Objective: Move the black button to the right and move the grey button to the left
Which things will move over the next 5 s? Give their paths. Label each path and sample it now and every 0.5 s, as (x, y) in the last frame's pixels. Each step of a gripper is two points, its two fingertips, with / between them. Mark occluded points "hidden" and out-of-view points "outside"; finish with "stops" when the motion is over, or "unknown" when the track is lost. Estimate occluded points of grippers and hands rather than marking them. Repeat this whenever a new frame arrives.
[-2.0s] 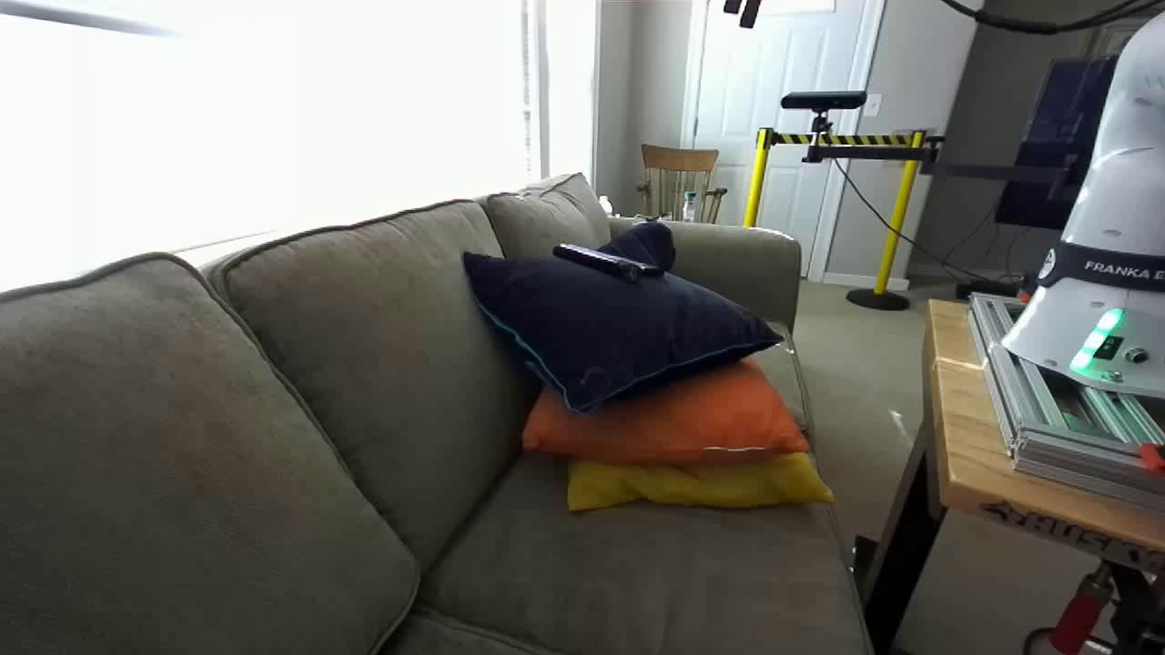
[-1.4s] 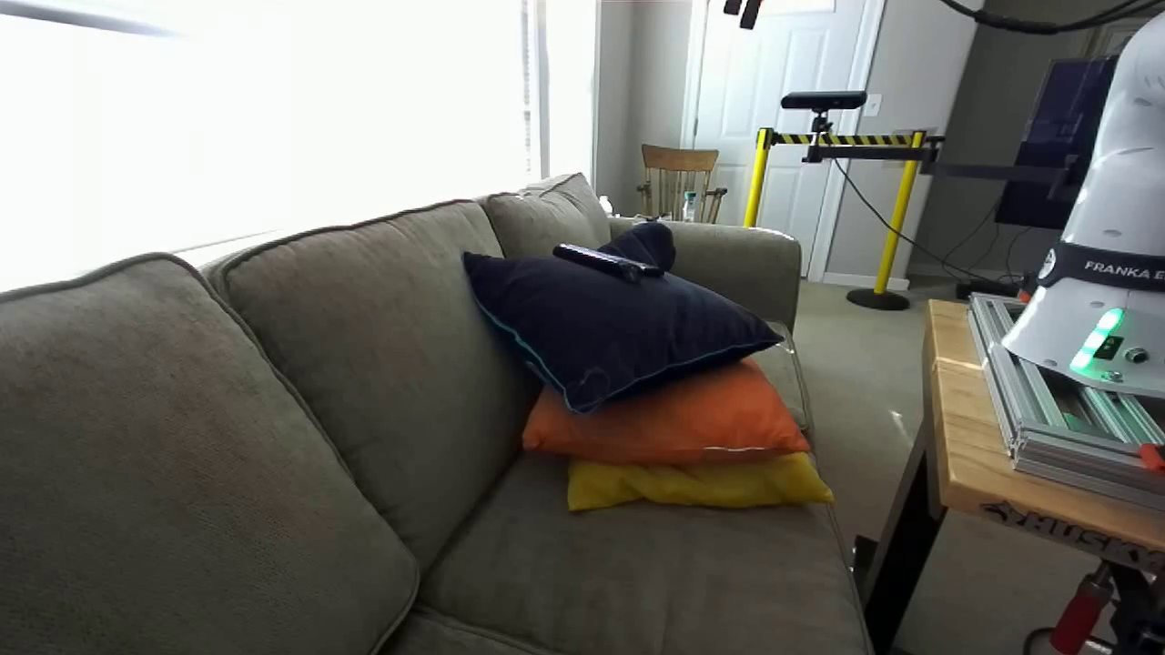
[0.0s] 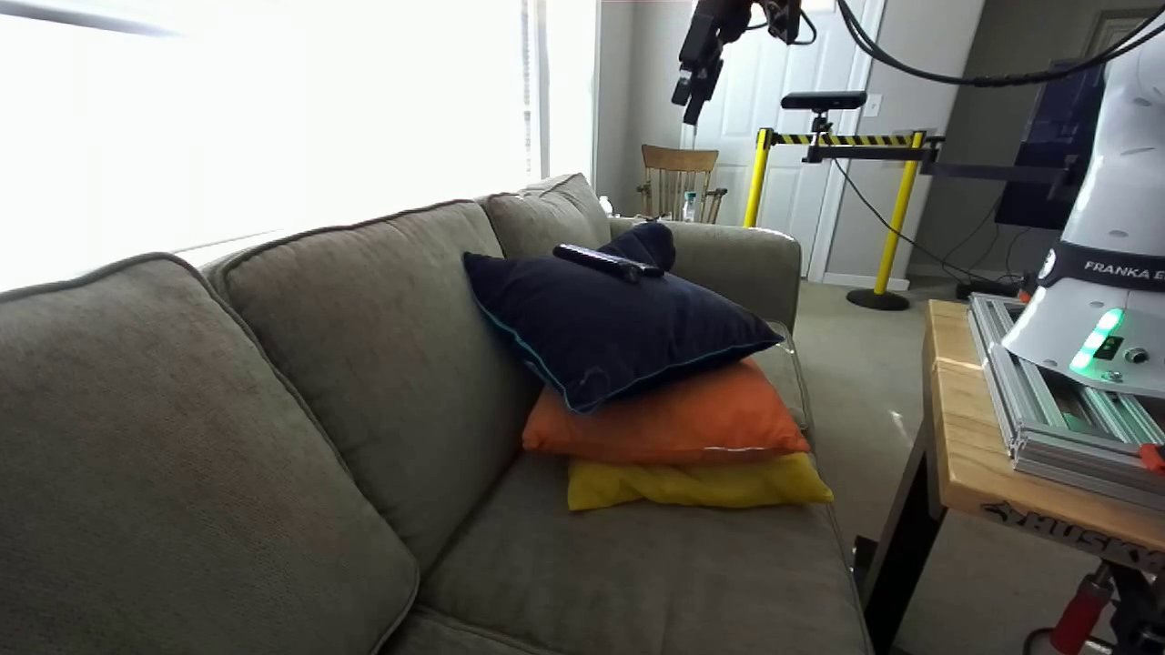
black remote control: (597, 262) (597, 262) (597, 262) (597, 262) (597, 262) (597, 262) (594, 262) (592, 262) (594, 234) (637, 201) (668, 217)
gripper: (689, 123)/(679, 106) (693, 131)/(683, 115) (683, 172)/(674, 165) (652, 212)/(638, 212) (626, 235)/(605, 233) (613, 250)/(589, 246) (613, 260)/(585, 254) (608, 268)/(589, 264) (605, 233)/(585, 228) (651, 199)/(633, 194) (683, 217)/(668, 216)

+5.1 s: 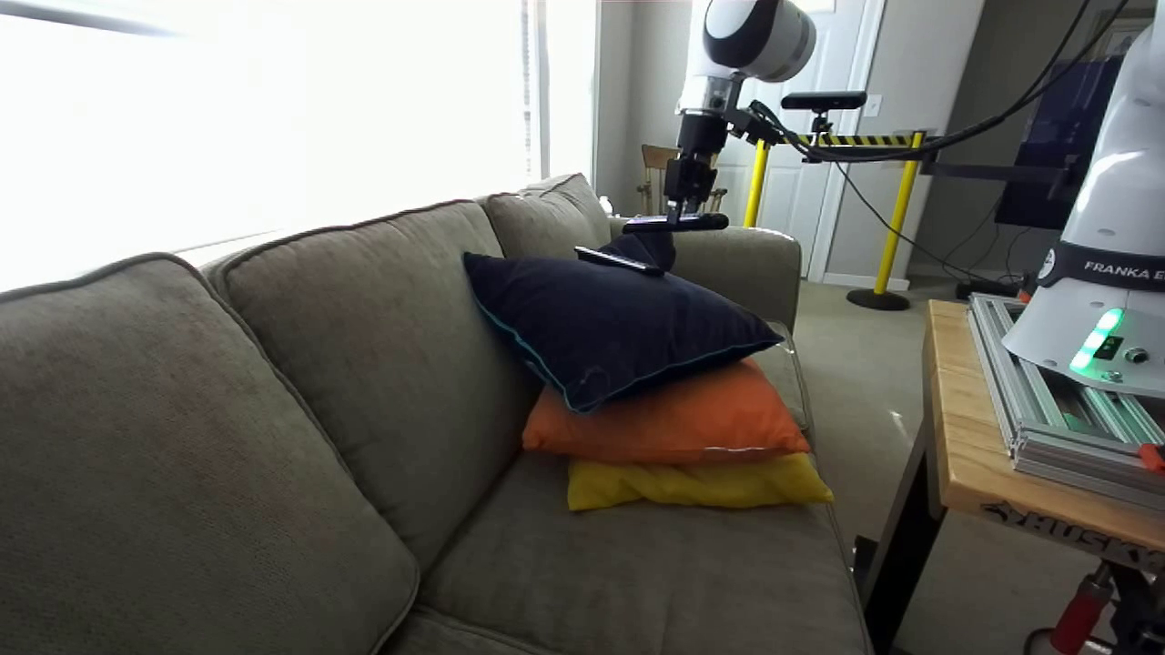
black remote control: (675, 224) (672, 241) (662, 252) (652, 262) stops
gripper: (687, 224)/(673, 224) (683, 241)/(670, 243) (668, 252)/(655, 254) (662, 258)/(646, 261) (657, 248)/(636, 250) (631, 231)/(609, 228) (629, 242)/(607, 240) (628, 252)/(606, 250) (625, 256)/(602, 254) stops

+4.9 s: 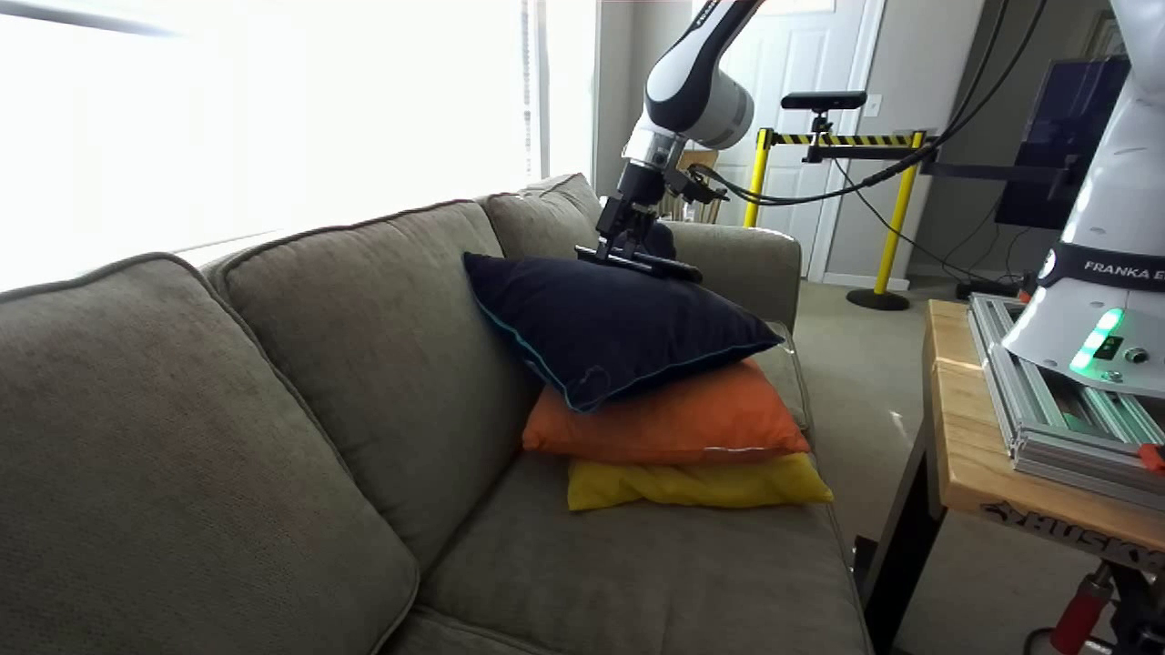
grey remote control: (619, 260) (617, 262) (612, 264) (591, 259) (571, 253) (562, 251) (566, 253) (561, 269) stops
gripper: (625, 262)/(602, 260) (623, 266)/(608, 265) (614, 264)/(606, 264) (592, 245)/(588, 244) (566, 236)/(563, 235) (563, 239)/(560, 239) (565, 220)/(562, 219) (570, 224)/(566, 224) (580, 213)/(566, 212) (634, 164)/(619, 157) (668, 122)/(659, 114)

